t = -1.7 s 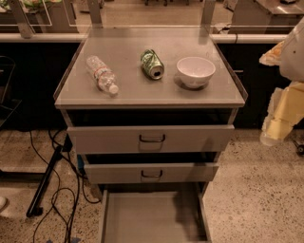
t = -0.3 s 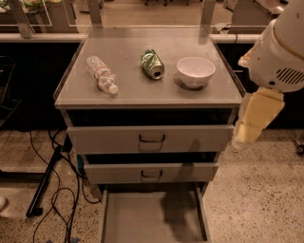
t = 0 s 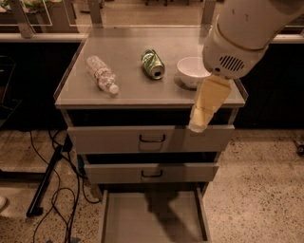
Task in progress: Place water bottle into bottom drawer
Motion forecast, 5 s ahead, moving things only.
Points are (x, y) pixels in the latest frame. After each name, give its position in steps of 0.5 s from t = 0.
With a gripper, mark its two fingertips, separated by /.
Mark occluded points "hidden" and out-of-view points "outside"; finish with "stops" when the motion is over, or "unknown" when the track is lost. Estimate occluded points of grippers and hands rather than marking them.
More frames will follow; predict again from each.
robot gripper with yellow fingers: (196, 129)/(209, 54) (190, 128)/(205, 54) (177, 124)/(193, 51) (151, 113)/(169, 45) (133, 103)/(152, 39) (126, 96)/(147, 35) (113, 84)/(137, 31) (110, 84)/(134, 31) (88, 69)/(117, 27) (84, 70)/(115, 29) (79, 69)/(113, 34)

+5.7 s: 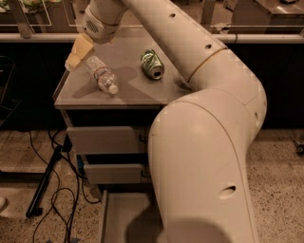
clear plastic water bottle: (102, 75) (102, 75) (102, 75) (102, 75) (102, 75) (100, 77) (99, 77) (99, 75) (102, 71) (106, 70) (114, 80)
robot gripper with yellow fingers: (69, 68)/(111, 42) (72, 72)/(112, 49) (73, 76)/(112, 54) (72, 79)/(111, 58) (75, 81)/(107, 61) (82, 79)/(97, 66) (85, 78)/(93, 68) (85, 75)/(93, 66) (87, 71)/(95, 62) (90, 70)/(99, 60) (98, 80)/(106, 70)

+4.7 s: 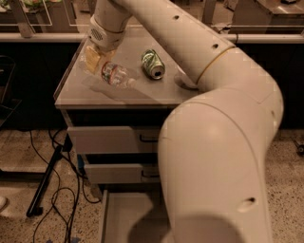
clear plastic water bottle: (107, 72) (118, 86) (123, 99) (126, 110) (131, 121) (135, 132) (139, 148) (144, 158) (145, 163) (144, 174) (145, 187)
robot gripper with yellow fingers: (91, 72)/(100, 62) (100, 86)/(109, 76) (104, 98)/(114, 88) (108, 108)/(117, 98) (113, 120)/(122, 110) (118, 131)/(127, 121) (123, 146)/(132, 137) (128, 155)/(137, 147) (130, 160)/(139, 152) (129, 171)/(138, 163) (131, 183)/(140, 175)

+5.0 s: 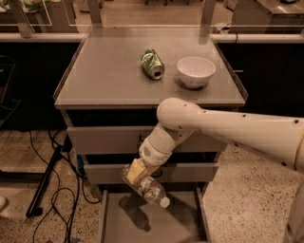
clear plastic water bottle: (145, 187) (145, 190) (147, 192) (157, 196) (164, 198) (164, 202) (167, 209) (169, 212) (169, 218) (168, 225) (168, 227)
robot gripper with yellow fingers: (131, 183)/(140, 175) (131, 186)/(140, 179) (134, 189)/(143, 181) (145, 191)/(153, 184) (152, 193)/(161, 187) (153, 196)/(161, 191) (156, 203)/(165, 197) (158, 206)/(167, 201) (159, 211)/(168, 208) (159, 218)/(169, 217) (160, 220)/(170, 220)

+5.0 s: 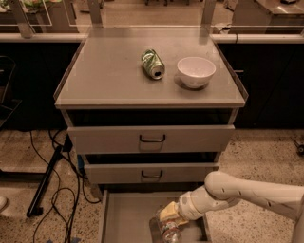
clear plastic water bottle: (168, 227) (165, 226) (163, 225) (163, 224) (163, 224) (162, 223) (161, 223) (161, 223) stops
robot gripper with yellow fingers: (160, 220)/(170, 220) (158, 217)/(168, 219) (157, 215)/(167, 219) (156, 213)/(166, 218) (157, 213)/(166, 219) (156, 213)/(165, 220) (156, 213)/(164, 222) stops

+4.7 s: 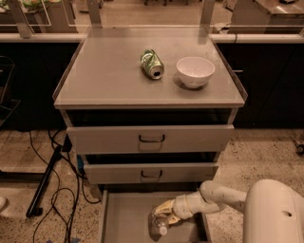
clear plastic water bottle: (160, 221) (159, 221) (160, 221) (160, 221) (158, 219) (156, 218) (154, 218) (152, 219) (151, 219) (151, 220) (155, 223)
robot gripper with yellow fingers: (155, 211)/(163, 221) (154, 212)/(162, 222) (155, 212)/(162, 223) (155, 212)/(161, 224) (154, 211)/(159, 222) (152, 210)/(157, 221) (150, 210)/(155, 222) (148, 211)/(154, 223) (147, 212)/(153, 224) (147, 213)/(153, 225) (150, 217)/(157, 230)

